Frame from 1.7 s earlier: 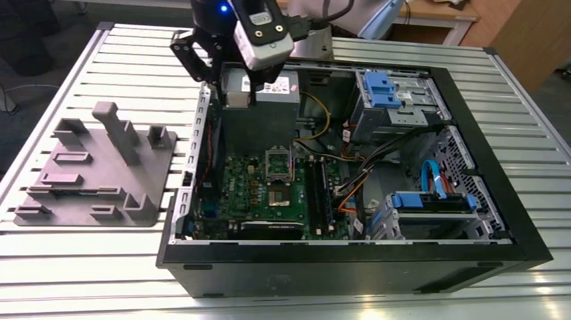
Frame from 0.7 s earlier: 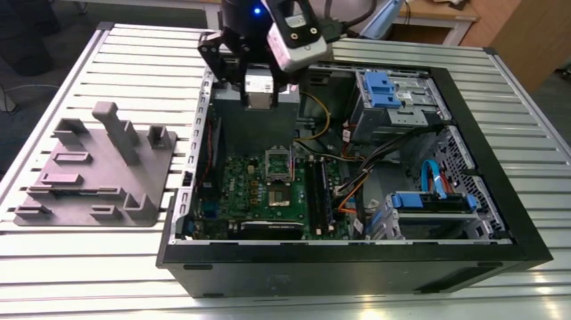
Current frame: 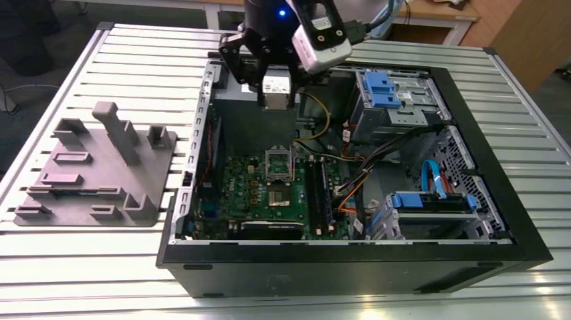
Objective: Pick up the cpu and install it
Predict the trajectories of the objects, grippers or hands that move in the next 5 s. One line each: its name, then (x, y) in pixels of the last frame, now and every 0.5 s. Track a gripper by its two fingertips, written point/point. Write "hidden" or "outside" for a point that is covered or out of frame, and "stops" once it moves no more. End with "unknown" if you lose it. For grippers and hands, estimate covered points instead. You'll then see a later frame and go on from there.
square silver CPU: (277, 101) (291, 102) (299, 103) (302, 103) (302, 105) (301, 106) (301, 108) (301, 109) stops
gripper: (290, 109)/(264, 109) (306, 109)/(280, 109) (316, 109)/(290, 109) (316, 109)/(290, 109) (316, 110)/(290, 111) (315, 113)/(289, 113) (315, 114)/(289, 115) (315, 115)/(289, 115) stops

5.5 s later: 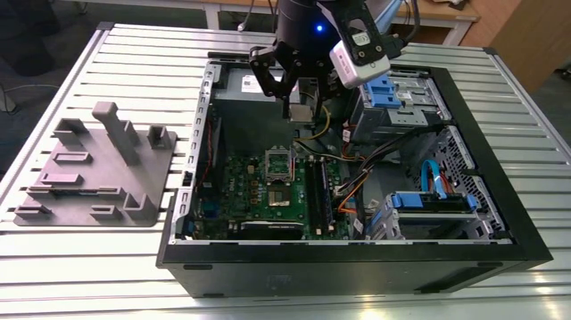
square silver CPU: (301, 113) (301, 114) (301, 114) (301, 115) (300, 116) (299, 117) (298, 118) (297, 120) (295, 124) (293, 130) (292, 137)
gripper: (316, 120)/(289, 120) (316, 120)/(289, 120) (316, 121)/(289, 121) (316, 121)/(289, 121) (316, 122)/(289, 122) (316, 123)/(289, 124) (316, 124)/(289, 124) (314, 126)/(287, 126) (310, 130)/(284, 130) (308, 136)/(282, 136) (307, 143)/(281, 143)

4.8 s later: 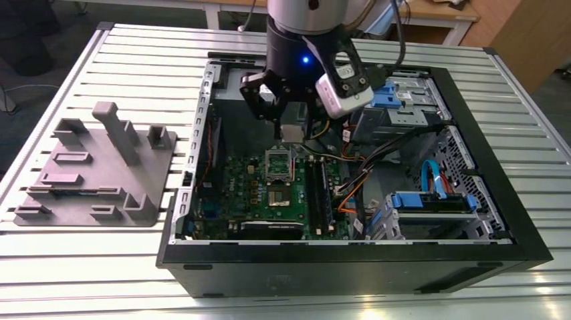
square silver CPU: (292, 134) (291, 140) (290, 147) (290, 151) (290, 154) stops
gripper: (307, 140)/(281, 140) (307, 147)/(281, 147) (306, 153)/(281, 154) (306, 159)/(281, 159) (305, 162)/(280, 162) stops

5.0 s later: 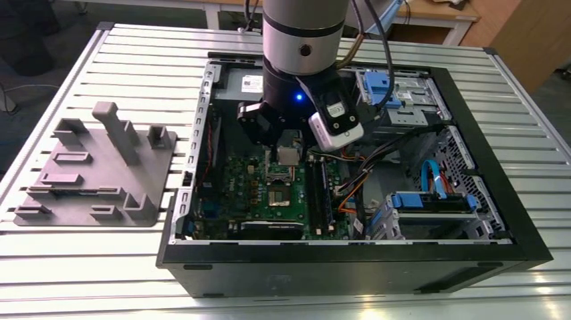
square silver CPU: (288, 156) (287, 159) (286, 162) (284, 165) (283, 168) (281, 172) (280, 175) (279, 178) stops
gripper: (303, 164)/(279, 164) (303, 165)/(278, 165) (302, 169)/(277, 169) (300, 172)/(276, 173) (298, 176)/(274, 176) (297, 179)/(273, 179) (295, 182)/(272, 182) (294, 185)/(272, 185) stops

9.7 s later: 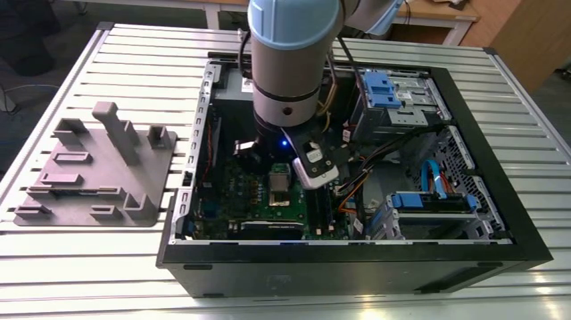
gripper: (293, 190)/(271, 191) (293, 193)/(271, 194) (293, 197)/(271, 197) (293, 197)/(271, 198) (293, 200)/(271, 200) (292, 202)/(271, 203) (292, 203)/(271, 204) (293, 198)/(271, 198) stops

